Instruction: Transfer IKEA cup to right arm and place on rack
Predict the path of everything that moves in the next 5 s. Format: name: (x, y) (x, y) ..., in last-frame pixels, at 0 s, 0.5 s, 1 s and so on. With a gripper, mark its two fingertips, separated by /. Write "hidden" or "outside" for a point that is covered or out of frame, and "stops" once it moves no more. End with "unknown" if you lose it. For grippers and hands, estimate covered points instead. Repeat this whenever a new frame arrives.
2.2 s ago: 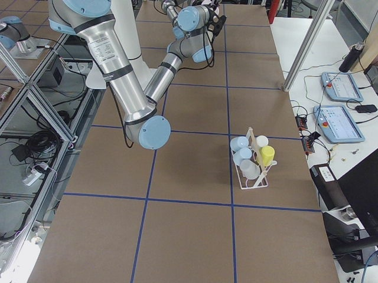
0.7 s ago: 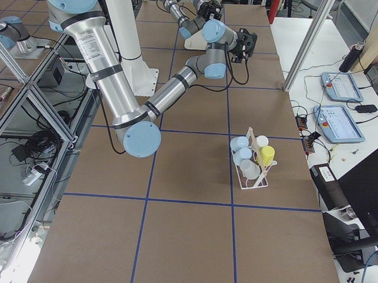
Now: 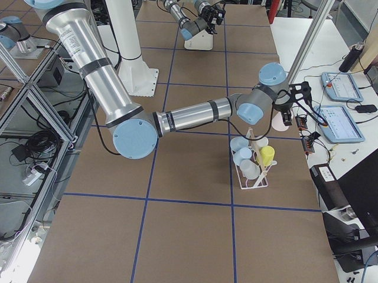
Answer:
pale pink cup: (281, 121) (280, 133) (279, 145) (278, 156) (277, 158) (276, 159) (275, 159) (275, 160) (273, 162) (271, 164) (271, 165)
robot's right gripper: (287, 110)/(289, 122) (290, 136)/(295, 148) (286, 144)/(291, 156) (283, 147)/(288, 159) (282, 148)/(287, 161) (281, 149)/(286, 161) (281, 149)/(286, 161) (281, 150)/(286, 162) (280, 152)/(284, 164) (277, 154)/(281, 166) (273, 157)/(278, 168)

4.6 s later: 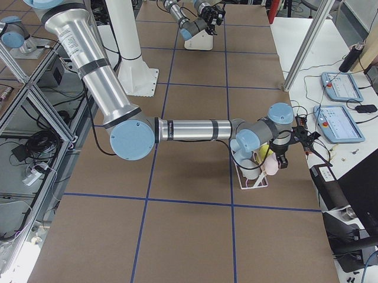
robot's left gripper: (216, 33)/(221, 20) (216, 33)/(221, 20) (216, 33)/(221, 20) (217, 32)/(222, 19) (223, 30)/(225, 19) (235, 17)/(234, 12) outside/(240, 1) outside outside outside outside
robot's right gripper: (276, 155)/(280, 167) (273, 158)/(277, 169) (271, 158)/(276, 171) (275, 150)/(282, 167) (277, 140)/(282, 157) (254, 147)/(258, 166) (231, 160)/(236, 179) (228, 163)/(234, 182) (235, 158)/(239, 178) (231, 164)/(234, 185) (232, 162)/(236, 182)

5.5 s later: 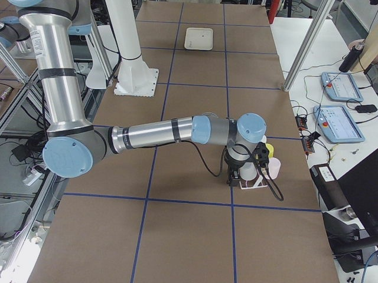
robot's right gripper: (227, 161)/(230, 182) (222, 165)/(224, 186) (224, 163)/(228, 184) (222, 165)/(225, 185) (220, 167)/(223, 187) (219, 169)/(223, 189) (221, 169)/(225, 189) (224, 168)/(228, 188) stops

